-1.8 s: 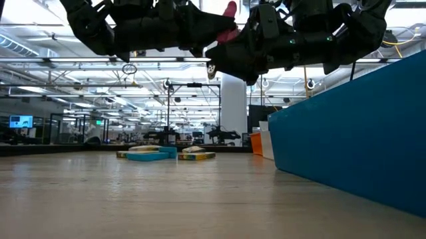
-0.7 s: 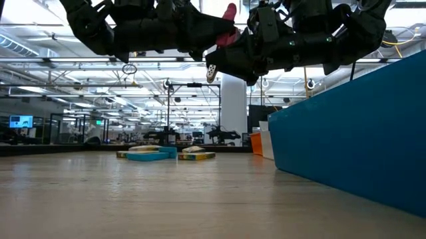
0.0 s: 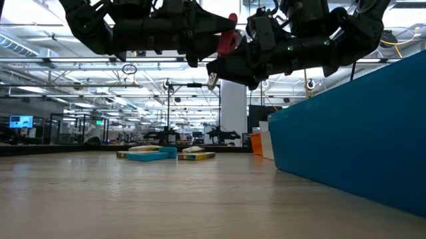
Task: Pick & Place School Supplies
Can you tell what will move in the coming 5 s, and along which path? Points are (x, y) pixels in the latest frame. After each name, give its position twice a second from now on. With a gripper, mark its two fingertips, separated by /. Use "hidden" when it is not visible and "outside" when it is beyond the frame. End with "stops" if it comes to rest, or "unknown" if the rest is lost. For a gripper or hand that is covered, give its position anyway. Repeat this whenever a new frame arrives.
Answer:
red-handled pliers: (225, 48) (234, 32) (270, 10) (329, 25) (366, 41) (348, 68) (319, 99) (318, 105) (313, 110) hidden hidden
robot's left gripper: (234, 40)/(235, 26) (220, 42)/(222, 28) (211, 71)/(216, 61) (209, 75)/(215, 64) (208, 78)/(214, 67) (207, 80)/(213, 69) (207, 80)/(213, 69) (207, 80)/(213, 69) (207, 80)/(213, 69) (205, 85)/(211, 74) (204, 85)/(211, 74)
robot's right gripper: (212, 64)/(213, 69) (224, 51)/(223, 58) (266, 14)/(258, 25) (337, 33)/(323, 48) (372, 71)/(354, 86) (389, 72)/(360, 94) (391, 69)/(358, 94) (363, 28)/(336, 56) (356, 53)/(332, 80) (334, 69)/(324, 85) (320, 22)/(313, 30)

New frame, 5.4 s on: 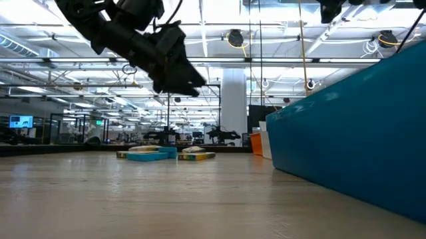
blue eraser: (168, 153) (168, 153) (168, 153) (168, 153) (169, 153) (183, 122) (199, 83) (216, 44) (222, 36) (235, 35) (243, 37)
robot's left gripper: (199, 94)/(206, 84) (162, 127)/(169, 128) (170, 128)/(169, 131) (174, 151)/(172, 156) (173, 153)/(171, 156) (174, 153)/(173, 154) (193, 107)/(194, 107) (221, 39)/(221, 37) (225, 26)/(225, 24) (237, 26)/(237, 24) (248, 31)/(249, 29)
robot's right gripper: outside (294, 18)/(290, 28) (294, 20)/(289, 29) (294, 18)/(289, 28) (294, 19)/(289, 28) (294, 19)/(289, 28) (290, 26)/(286, 34) (266, 48)/(267, 56) (243, 40)/(244, 51) (236, 35)/(238, 48) (236, 39)/(237, 49)

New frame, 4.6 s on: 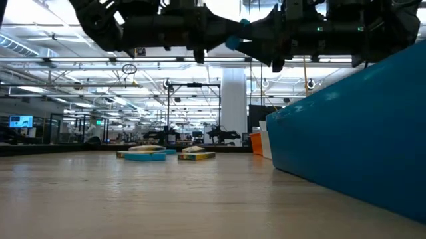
blue eraser: (238, 35) (244, 37) (244, 38) (244, 39) (253, 45) (280, 62) (291, 80) (301, 99) hidden hidden hidden
robot's left gripper: (242, 28)/(242, 26) (248, 31)/(249, 29) (248, 32)/(249, 29) (248, 32)/(249, 27) (240, 41)/(245, 29) (216, 82)/(219, 75) (191, 115)/(197, 111) (187, 119)/(193, 115) (187, 119)/(193, 116) (174, 130)/(179, 127) (139, 154)/(129, 157)
robot's right gripper: (236, 34)/(238, 47) (236, 39)/(237, 49) (237, 42)/(237, 47) (237, 45)/(237, 47) (246, 48)/(246, 50) (281, 73)/(280, 74) (300, 107)/(299, 108) (304, 114)/(304, 115) (303, 113)/(302, 115) (295, 98)/(294, 104) (291, 86)/(290, 92)

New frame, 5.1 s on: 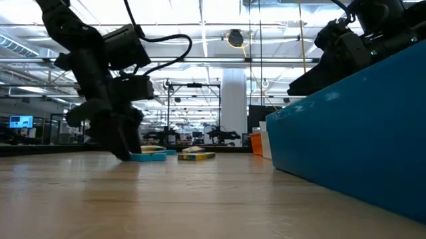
blue eraser: (138, 157) (139, 157) (140, 157) (140, 157) (140, 157) (140, 150) (156, 116) (187, 76) (201, 73) stops
robot's left gripper: (141, 157)/(129, 161) (138, 165)/(126, 168) (126, 171)/(112, 173) (121, 172)/(110, 174) (123, 172)/(117, 173) (128, 159)/(125, 160) (155, 117)/(154, 121) (187, 71)/(188, 75) (202, 72)/(203, 77) stops
robot's right gripper: (291, 85)/(290, 91) (291, 84)/(289, 90) (292, 83)/(290, 90) (292, 83)/(290, 90) (292, 83)/(290, 90) (292, 83)/(290, 90) (285, 68)/(284, 77) (271, 61)/(272, 72) (243, 59)/(246, 71) (220, 60)/(226, 78) (206, 65)/(212, 81)

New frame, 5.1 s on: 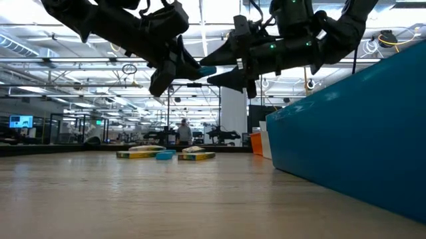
blue eraser: (204, 72) (203, 72) (203, 72) (203, 72) (203, 71) (236, 52) (274, 66) (294, 106) hidden hidden hidden
robot's left gripper: (203, 70)/(203, 75) (202, 70)/(202, 76) (203, 72)/(203, 78) (202, 70)/(203, 75) (203, 51)/(210, 62) (199, 57)/(203, 58) (192, 79)/(197, 76) (179, 91)/(184, 86) (178, 94)/(183, 89) (178, 94)/(183, 89) (169, 118)/(177, 110)
robot's right gripper: (206, 64)/(212, 80) (207, 67)/(211, 76) (209, 72)/(210, 73) (209, 70)/(210, 71) (212, 69)/(212, 70) (244, 51)/(244, 53) (281, 65)/(281, 66) (296, 103)/(296, 104) (305, 121)/(306, 121) (302, 118)/(304, 121) (282, 83)/(283, 88)

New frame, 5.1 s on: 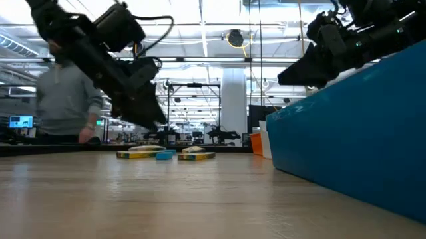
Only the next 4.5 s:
blue eraser: (164, 156) (164, 156) (164, 156) (163, 156) (163, 156) (165, 137) (176, 116) (195, 88) (212, 90) (225, 77)
robot's left gripper: (160, 129)/(169, 123) (153, 138)/(169, 132) (156, 161)/(175, 162) (142, 162)/(160, 166) (146, 164)/(151, 165) (158, 138)/(160, 141) (168, 121)/(169, 123) (194, 87)/(194, 92) (210, 86)/(210, 93) (221, 74)/(221, 81)
robot's right gripper: (280, 77)/(281, 81) (278, 55)/(279, 61) (279, 54)/(280, 60) (279, 55)/(280, 60) (280, 57)/(280, 62) (280, 57)/(280, 63) (279, 58)/(280, 64) (266, 66)/(268, 73) (243, 70)/(248, 81) (232, 66)/(237, 78)

